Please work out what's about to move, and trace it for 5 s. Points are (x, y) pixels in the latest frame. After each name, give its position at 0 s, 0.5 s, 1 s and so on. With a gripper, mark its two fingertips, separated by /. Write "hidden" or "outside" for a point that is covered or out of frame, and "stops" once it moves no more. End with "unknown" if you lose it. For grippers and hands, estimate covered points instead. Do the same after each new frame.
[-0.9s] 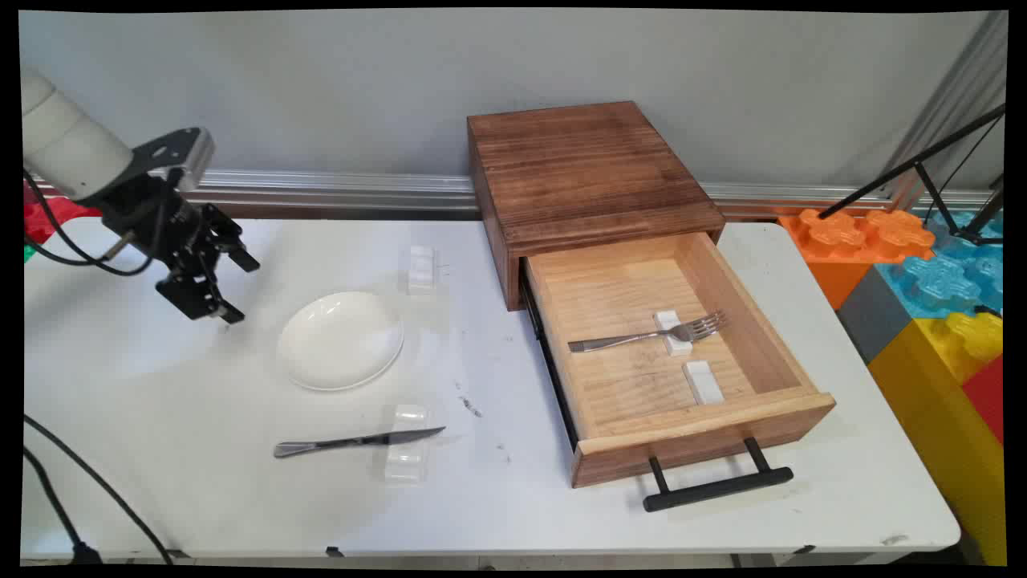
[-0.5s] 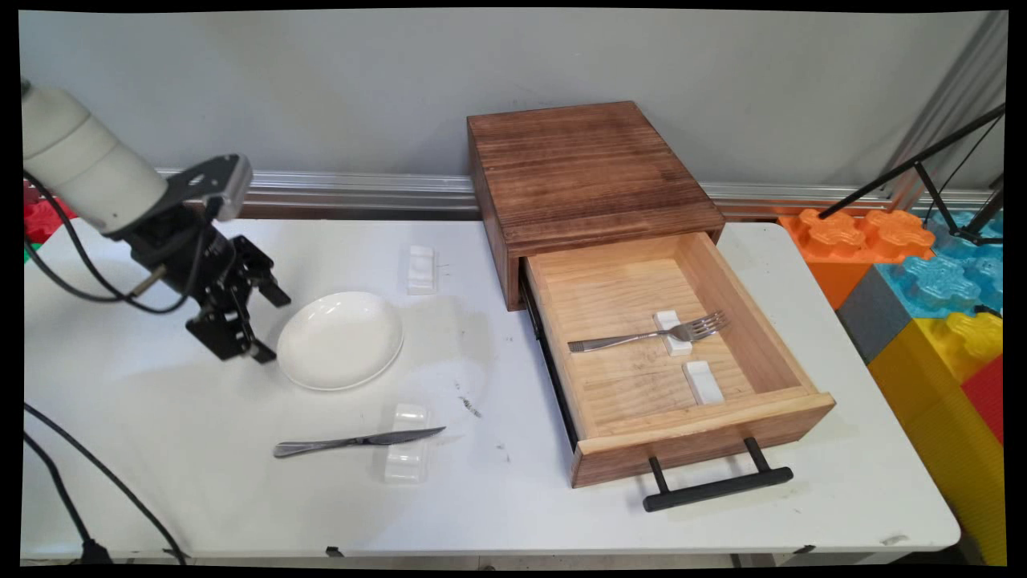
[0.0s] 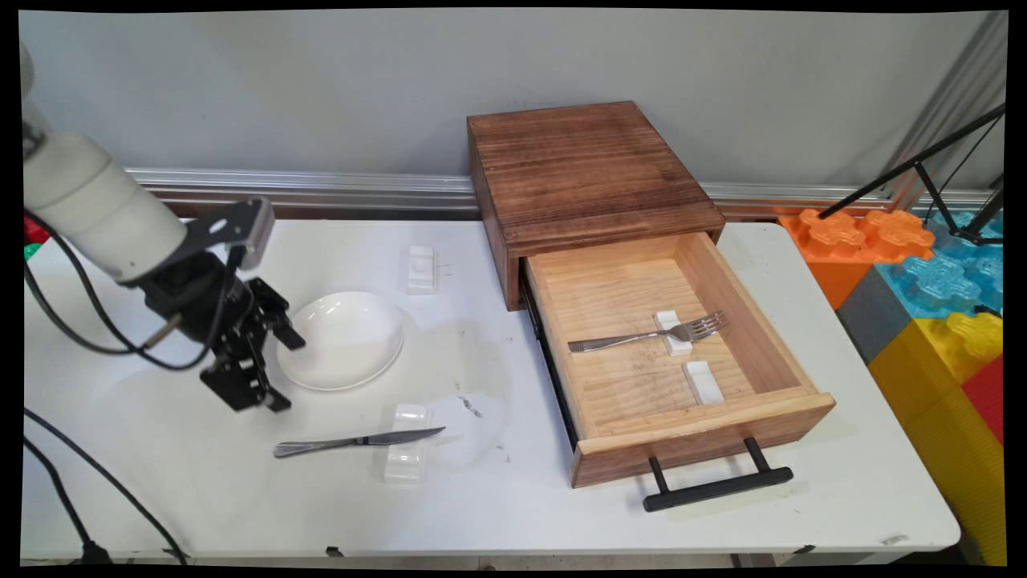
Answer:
silver table knife: (359, 440) (359, 440) (359, 440) (359, 440) (360, 438) (361, 435) (363, 428) (366, 401) (402, 372) (482, 345) (565, 325)
black robot gripper: (286, 405)/(300, 344) (305, 439)/(321, 375) (326, 458)/(341, 392) (347, 464)/(358, 399) (358, 460)/(367, 407) (362, 448)/(369, 419) (367, 435)/(372, 425) (373, 410)/(379, 399) (409, 381)/(414, 370) (487, 354)/(490, 342) (570, 334)/(571, 323)

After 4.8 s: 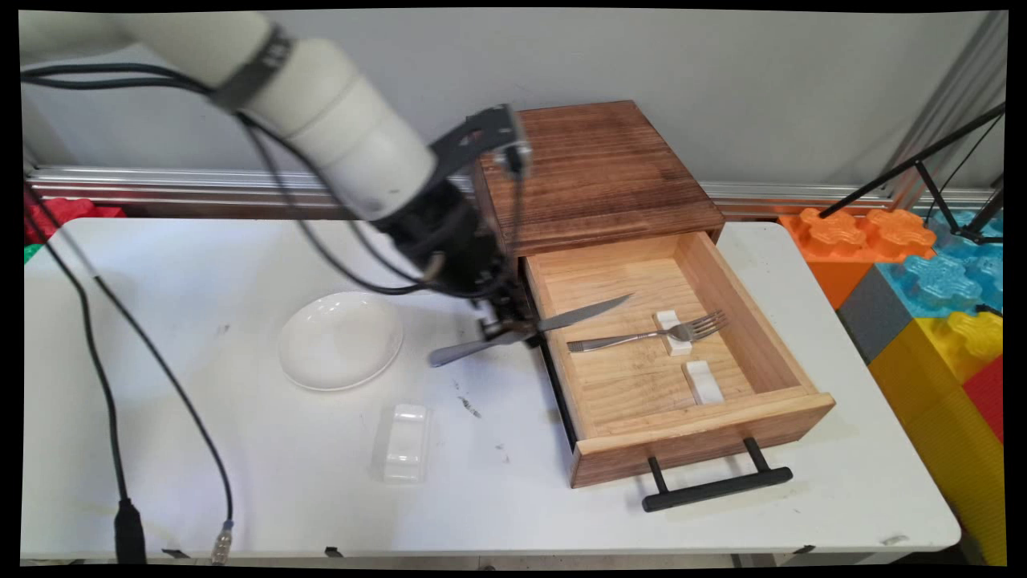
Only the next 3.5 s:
silver table knife: (530, 329) (618, 319) (644, 335) (666, 353) (674, 366) (674, 373) (672, 379) (666, 385)
black robot gripper: (534, 337)/(536, 326) (625, 330)/(623, 318) (651, 345)/(648, 334) (672, 363)/(669, 351) (680, 376)/(677, 364) (679, 383)/(677, 371) (682, 391)/(678, 372) (684, 400)/(676, 368)

